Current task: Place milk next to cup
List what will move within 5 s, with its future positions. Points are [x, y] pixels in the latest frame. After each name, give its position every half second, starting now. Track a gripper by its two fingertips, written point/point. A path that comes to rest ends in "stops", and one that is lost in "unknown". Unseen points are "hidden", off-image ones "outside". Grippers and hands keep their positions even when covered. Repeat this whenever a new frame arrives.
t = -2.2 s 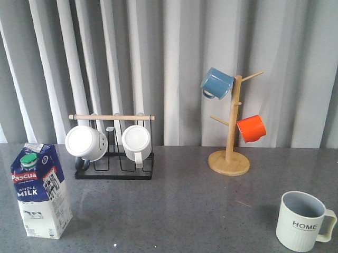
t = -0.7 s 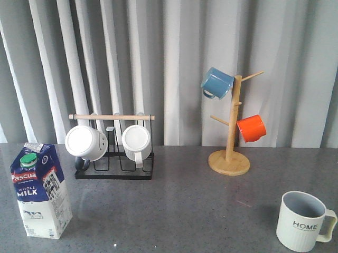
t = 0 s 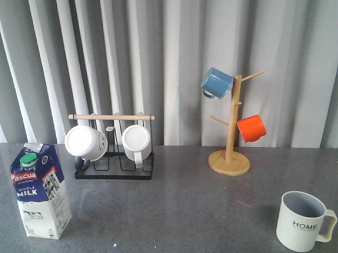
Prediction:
white HOME mug: [304, 221] [304, 221] [304, 221] [304, 221] [304, 221] [304, 221] [304, 221] [304, 221] [305, 221] [289, 213] [219, 188]
robot's left gripper: outside outside outside/[20, 141] outside/[15, 141] stops
robot's right gripper: outside outside outside outside outside outside outside outside outside [326, 222]/[327, 222] [235, 190]/[237, 190]

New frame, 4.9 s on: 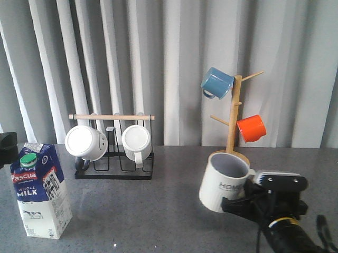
white HOME mug: [227, 183] [190, 205] [187, 211] [182, 216] [178, 219] [181, 219] [184, 220] stops
robot's left gripper: outside/[13, 141] outside/[13, 141] outside/[13, 141] outside/[13, 141] outside/[13, 141] outside/[13, 141] outside/[13, 141] outside/[13, 141] outside/[13, 141] outside/[23, 119] [23, 143]/[46, 143]
robot's right gripper: [251, 187]/[253, 187] [216, 209]/[218, 209] [214, 215]/[215, 215] [206, 219]/[208, 219] [199, 226]/[212, 225] [228, 216]/[245, 213] [307, 154]/[330, 150] outside outside stops

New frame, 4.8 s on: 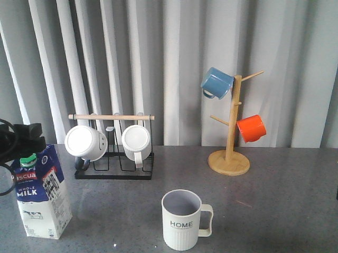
blue and white milk carton: [42, 192] [42, 192] [42, 192] [42, 191] [42, 191] [28, 162] [33, 146] [46, 155] [107, 181] [132, 197] [137, 200]
robot's left gripper: [18, 132]/[41, 132] [26, 150]/[48, 150] [29, 161]/[51, 161] [33, 167]/[49, 167] [33, 167]/[49, 167] [12, 138]/[30, 137] [11, 121]/[30, 120] [16, 125]/[37, 122] [101, 156]/[119, 156] [128, 171]/[145, 171] [133, 172]/[150, 173]

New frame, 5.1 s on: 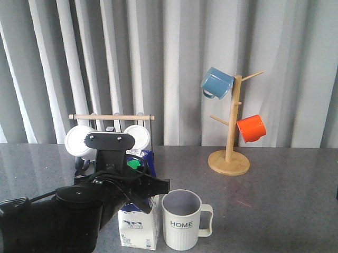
robot's left gripper: [133, 172]/[150, 173] [130, 173]/[147, 173] [119, 175]/[153, 176] [109, 137]/[139, 135] [88, 100]/[88, 100] [103, 89]/[103, 89] [152, 113]/[152, 113] [60, 169]/[60, 169] outside outside outside

